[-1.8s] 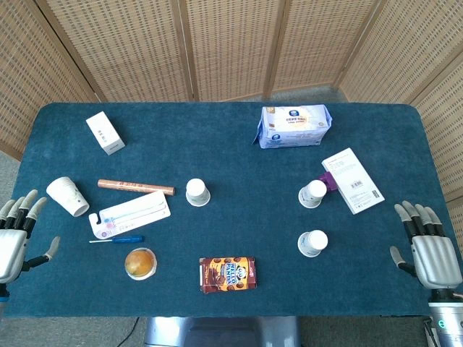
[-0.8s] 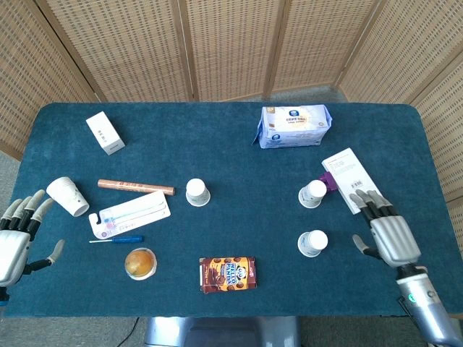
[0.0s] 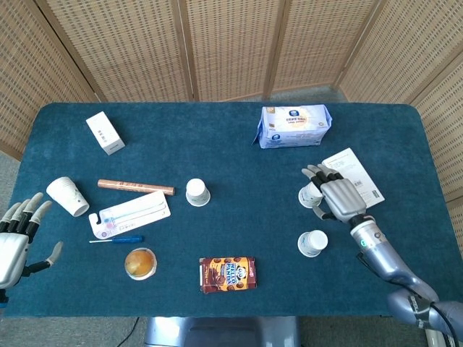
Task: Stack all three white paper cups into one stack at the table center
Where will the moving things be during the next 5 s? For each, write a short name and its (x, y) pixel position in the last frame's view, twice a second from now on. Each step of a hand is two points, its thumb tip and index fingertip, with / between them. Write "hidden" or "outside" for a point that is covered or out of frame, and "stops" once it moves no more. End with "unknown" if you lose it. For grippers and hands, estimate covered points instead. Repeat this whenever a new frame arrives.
white paper cup: (312, 194) (312, 194) (312, 194) (312, 195) (314, 197) (317, 201) (323, 212) (329, 225) (326, 232) (323, 237) (321, 239)
right robot hand: (314, 207)/(303, 170) (315, 206)/(304, 169) (315, 205)/(304, 172) (314, 204)/(305, 180) (315, 205)/(308, 185) (319, 209)/(312, 189) (325, 221)/(318, 199) (331, 234)/(323, 211) (329, 242)/(320, 218) (326, 247)/(316, 220) (326, 249)/(313, 218)

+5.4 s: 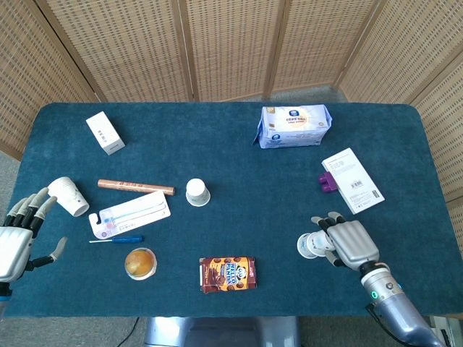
white paper cup: (320, 242) (314, 241) (314, 243) (314, 243) (314, 243) (314, 243) (314, 243) (313, 244) (310, 245) (295, 241) (273, 232)
white paper cup: (312, 244) (311, 244) (311, 244) (311, 244) (311, 244) (311, 244) (311, 244) (311, 244) (308, 245) (293, 242) (270, 234)
right robot hand: (326, 252)/(313, 219) (323, 251)/(308, 214) (323, 252)/(308, 214) (322, 253)/(306, 215) (322, 254)/(306, 216) (328, 257)/(312, 219) (326, 257)/(309, 218) (322, 257)/(306, 220) (314, 256)/(304, 231) (301, 252)/(290, 228) (278, 242)/(267, 220)

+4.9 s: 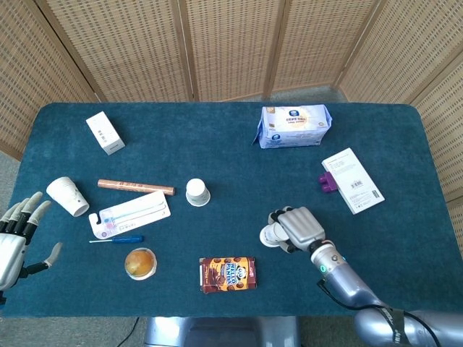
white paper cup: (275, 233) (257, 226) (251, 221) stops
white paper cup: (273, 235) (256, 227) (250, 223) stops
left robot hand: (60, 244)/(50, 202) (56, 244)/(45, 202) (52, 245)/(40, 204) (57, 244)/(46, 202) (70, 240)/(62, 198) (89, 234)/(86, 193) (121, 224)/(123, 185) (154, 212)/(158, 176) (176, 207)/(183, 174) (193, 204)/(203, 172) (194, 201)/(207, 174)
right robot hand: (280, 243)/(269, 220) (262, 234)/(252, 213) (257, 230)/(245, 208) (267, 229)/(251, 196) (297, 217)/(287, 179) (337, 201)/(334, 160) (363, 196)/(365, 154) (376, 193)/(381, 150) (389, 193)/(396, 149) (399, 194)/(409, 149) (403, 194)/(414, 149)

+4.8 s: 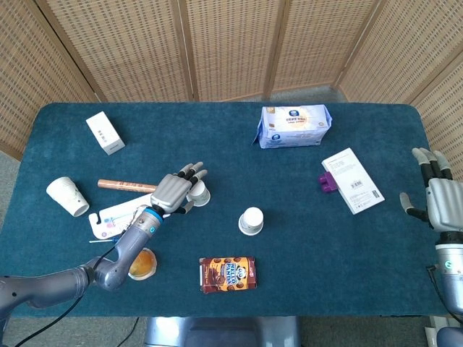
white paper cup: (198, 192) (198, 192) (199, 192) (204, 194) (220, 205) (236, 210) (250, 213) (252, 215) (253, 218) stops
left robot hand: (193, 202)/(207, 171) (195, 200)/(206, 178) (197, 200)/(208, 178) (200, 201)/(211, 180) (213, 213)/(228, 191) (230, 218)/(246, 196) (244, 219)/(260, 198) (246, 222)/(264, 197) (234, 219)/(255, 187) (206, 210)/(225, 176) (216, 210)/(234, 175)
right robot hand: (403, 194)/(414, 149) (402, 194)/(413, 150) (404, 194)/(415, 150) (402, 194)/(414, 150) (400, 195)/(412, 150) (409, 197)/(422, 152) (416, 197)/(431, 152) (418, 198)/(434, 153) (418, 197)/(434, 152) (413, 197)/(426, 153) (413, 198)/(426, 153)

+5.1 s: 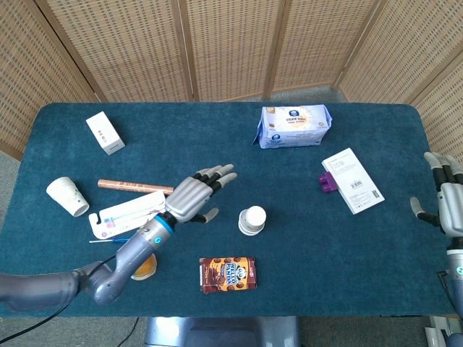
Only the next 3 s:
left robot hand: (218, 210)/(236, 175) (247, 212)/(266, 179) (242, 215)/(263, 184) (213, 210)/(230, 176) (149, 203)/(161, 163) (79, 228)/(80, 186) (64, 232)/(62, 189)
right robot hand: (413, 198)/(426, 153) (420, 200)/(434, 155) (420, 200)/(435, 155) (417, 199)/(430, 154) (413, 198)/(422, 154) (419, 206)/(427, 163) (413, 210)/(421, 168)

